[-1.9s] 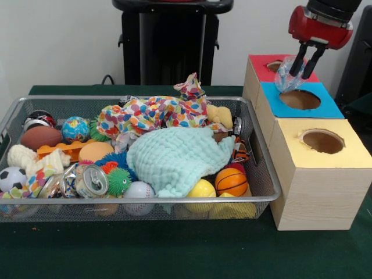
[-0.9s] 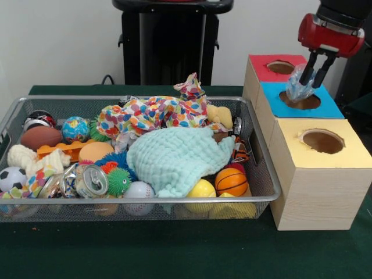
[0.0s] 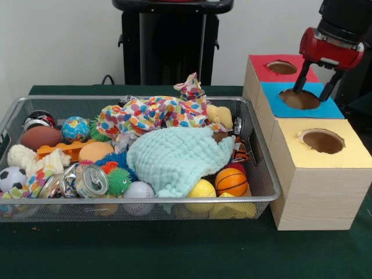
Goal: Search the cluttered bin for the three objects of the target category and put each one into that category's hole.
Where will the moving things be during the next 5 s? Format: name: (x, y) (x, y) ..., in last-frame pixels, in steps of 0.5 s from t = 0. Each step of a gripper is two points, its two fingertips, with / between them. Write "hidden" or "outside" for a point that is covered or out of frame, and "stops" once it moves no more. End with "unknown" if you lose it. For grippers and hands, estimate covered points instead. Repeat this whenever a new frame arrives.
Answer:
gripper: (318, 98)/(299, 93) (322, 90)/(302, 84) (300, 72)/(276, 66) (243, 71)/(219, 64) (194, 86)/(170, 78) (149, 91)/(125, 84) (108, 101)/(83, 96) (98, 116)/(73, 113) (101, 136)/(77, 135) (89, 152)/(65, 153) (64, 159)/(38, 161)

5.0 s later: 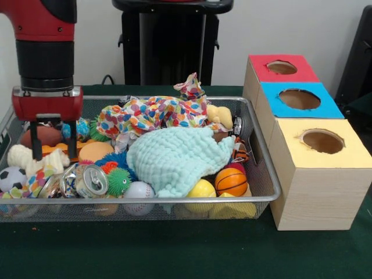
cream cloth: (38, 162) (38, 162) (37, 162) (37, 161) (36, 159) (40, 158) (66, 144) (108, 131) (135, 117) (115, 116) (57, 115)
colourful polka-dot cloth: (154, 113) (154, 113) (154, 113) (154, 113) (154, 113) (154, 113) (158, 113) (176, 110) (189, 104) (177, 103) (152, 111)
gripper: (64, 159)/(38, 161) (50, 168)/(25, 170) (57, 177)/(35, 178) (63, 177)/(50, 178) (43, 173)/(43, 173) (49, 161)/(49, 161) (87, 142)/(87, 142) (138, 125)/(138, 125) (163, 107)/(163, 107) (128, 102)/(128, 102) (43, 97)/(43, 97)

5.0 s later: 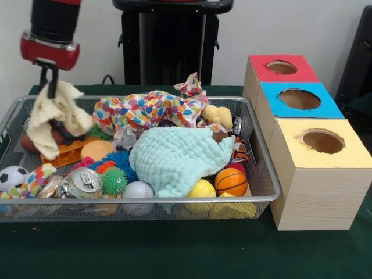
cream cloth: (57, 115) (40, 117) (39, 131) (42, 140) stops
gripper: (28, 95)/(28, 95) (20, 102)/(20, 102) (39, 110)/(17, 108) (42, 111)/(19, 108) (45, 103)/(20, 100) (67, 95)/(41, 91) (109, 97)/(84, 95) (137, 99)/(113, 98) (151, 102)/(126, 102) (165, 117)/(141, 118) (181, 130)/(159, 133)

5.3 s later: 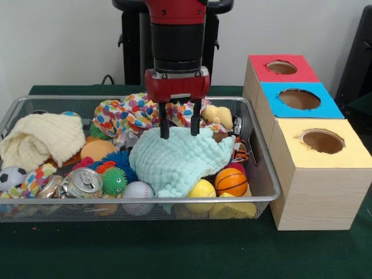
mint green cloth: (178, 159) (178, 159) (176, 164) (168, 167) (126, 170) (86, 166) (70, 155) (79, 153) (85, 149) stops
crushed gold drink can: (82, 184) (82, 184) (81, 184) (75, 185) (55, 182) (30, 182) (19, 182) (24, 182) stops
small green spiky toy: (114, 181) (114, 181) (113, 181) (109, 181) hidden hidden hidden (56, 176) stops
white baseball: (139, 198) (139, 198) (135, 199) (129, 199) (113, 200) (105, 200) stops
gripper: (189, 136)/(167, 138) (193, 158)/(173, 161) (187, 179)/(168, 180) (159, 186)/(159, 186) (111, 187)/(111, 187) (53, 175)/(53, 175) (38, 152)/(38, 152) (84, 135)/(64, 135) (101, 124)/(79, 125) (98, 106)/(76, 105) (101, 79)/(77, 76)

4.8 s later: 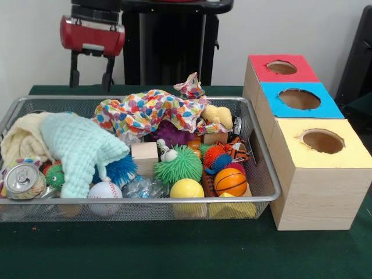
gripper: (98, 93)/(75, 91) (121, 75)/(98, 72) (171, 86)/(150, 85) (195, 113)/(175, 115) (189, 144)/(167, 146) (168, 165)/(143, 166) (150, 175)/(126, 176) (140, 174)/(118, 174) (132, 178)/(111, 177) (134, 182)/(113, 181) (140, 176)/(119, 174)

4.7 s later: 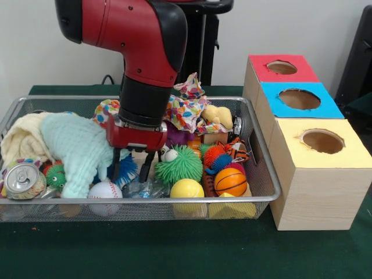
mint green cloth: (83, 151) (84, 150) (85, 150) (85, 150) (85, 150) (85, 150) (84, 150) (84, 150) (83, 150) (80, 150) (72, 150)
white baseball: (105, 199) (106, 198) (107, 198) (106, 198) (106, 198) (106, 198) (104, 199) (103, 199) (99, 198) (95, 197) (96, 193)
blue spiky ball: (119, 169) (120, 168) (121, 168) (120, 168) (120, 168) (117, 169) (115, 169) (116, 170) (115, 170) (111, 170) (107, 170)
wooden block: (145, 159) (145, 158) (145, 158) (146, 159) (146, 159) (146, 160) (145, 161) (145, 160) (144, 160) (141, 160) (133, 163)
large green spiky toy: (179, 166) (181, 166) (183, 166) (188, 167) (187, 167) (183, 166) (182, 167) (184, 168) (183, 169) (177, 168) (177, 168)
crushed clear bottle with blue cap: (145, 191) (146, 190) (147, 189) (147, 189) (147, 189) (146, 190) (144, 191) (143, 193) (139, 195) (133, 199) (127, 201)
gripper: (136, 182)/(115, 181) (145, 171)/(124, 170) (157, 164)/(137, 163) (169, 166)/(149, 165) (164, 174)/(145, 172) (151, 179)/(132, 176) (148, 182)/(129, 179) (152, 186)/(134, 181) (147, 186)/(130, 180) (135, 188)/(116, 183) (121, 187)/(101, 182)

